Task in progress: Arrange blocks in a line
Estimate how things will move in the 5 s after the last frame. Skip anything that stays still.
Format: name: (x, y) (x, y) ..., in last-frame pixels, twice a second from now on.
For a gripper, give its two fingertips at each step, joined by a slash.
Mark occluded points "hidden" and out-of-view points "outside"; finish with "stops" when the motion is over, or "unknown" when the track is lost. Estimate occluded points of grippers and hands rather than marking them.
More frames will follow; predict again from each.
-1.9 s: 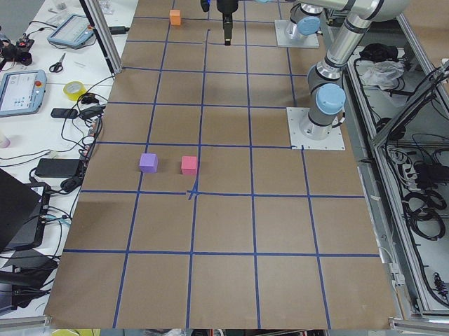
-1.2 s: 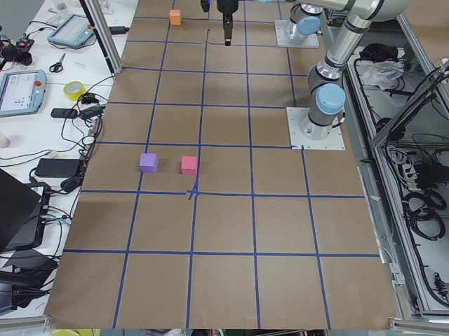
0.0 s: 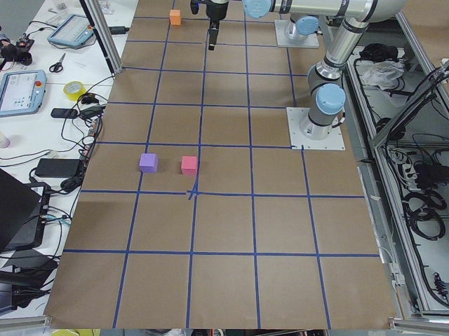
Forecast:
orange block: (175, 18) (175, 18) (175, 18) (175, 18) (175, 18) (175, 18) (175, 18) (175, 16) (173, 12) (173, 20) (176, 35)
robot's right gripper: outside outside outside (190, 3)/outside (184, 15)/(185, 6) (181, 18)/(182, 9) (179, 19)/(180, 11) (179, 22)/(180, 15) (177, 17)/(178, 11) (177, 21)/(178, 14) (181, 41)/(182, 34)

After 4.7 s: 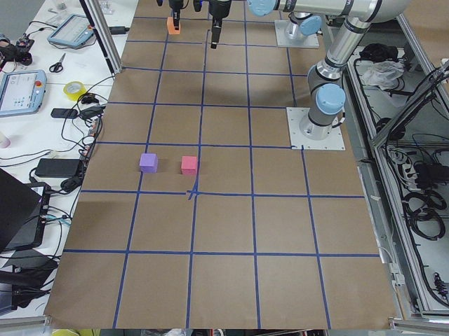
orange block: (173, 26) (178, 42) (180, 54) (181, 65) (183, 72) stops
robot's left gripper: (213, 49)/(214, 35) (213, 49)/(214, 35) (214, 49)/(214, 35) (214, 48)/(215, 34) (215, 49)/(215, 35) (215, 49)/(216, 35) (215, 49)/(215, 35) (215, 49)/(216, 35) (214, 51)/(214, 37) (203, 63)/(203, 49) (189, 64)/(190, 51)
robot's right gripper: (178, 29)/(179, 23) (184, 49)/(184, 42) (186, 66)/(187, 59) (187, 75)/(188, 68) (187, 76)/(188, 66) (184, 58)/(186, 47) (192, 21)/(193, 11) outside outside outside outside

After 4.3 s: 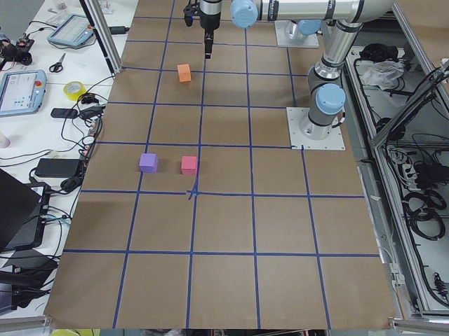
orange block: (184, 73) (184, 73) (184, 73) (184, 73) (184, 73) (185, 74) (186, 74) (182, 74) (179, 86) (178, 111) (176, 135)
robot's left gripper: (208, 58)/(209, 44) (194, 66)/(194, 52) (185, 63)/(185, 51) (184, 75)/(184, 63) (184, 78)/(183, 67) (181, 76)/(181, 65) (185, 79)/(184, 70) (186, 79)/(185, 72) (179, 85)/(178, 78) (181, 108)/(179, 99) (180, 140)/(179, 130)

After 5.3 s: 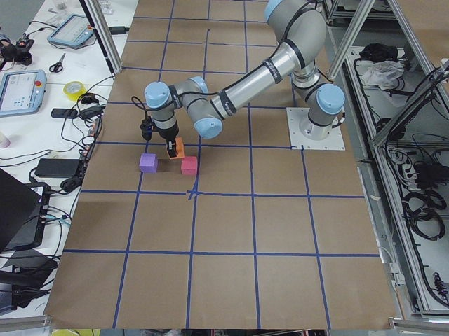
orange block: (175, 148) (172, 152) (169, 155) (167, 159) (167, 161) stops
robot's left gripper: (176, 154)/(175, 144) (169, 165)/(171, 154) (167, 164)/(170, 154) (165, 163)/(169, 153) (166, 165)/(169, 154) (167, 168)/(169, 157) (166, 170)/(168, 160) (167, 171)/(169, 160) (165, 171)/(169, 154) (176, 150)/(179, 132) (202, 112)/(204, 93)

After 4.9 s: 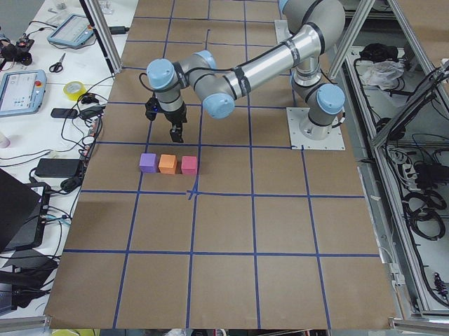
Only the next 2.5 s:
robot's left gripper: (193, 124)/(196, 105) (216, 92)/(217, 74) (215, 56)/(213, 41) (216, 38)/(216, 26) (209, 37)/(210, 24) (211, 38)/(212, 25)

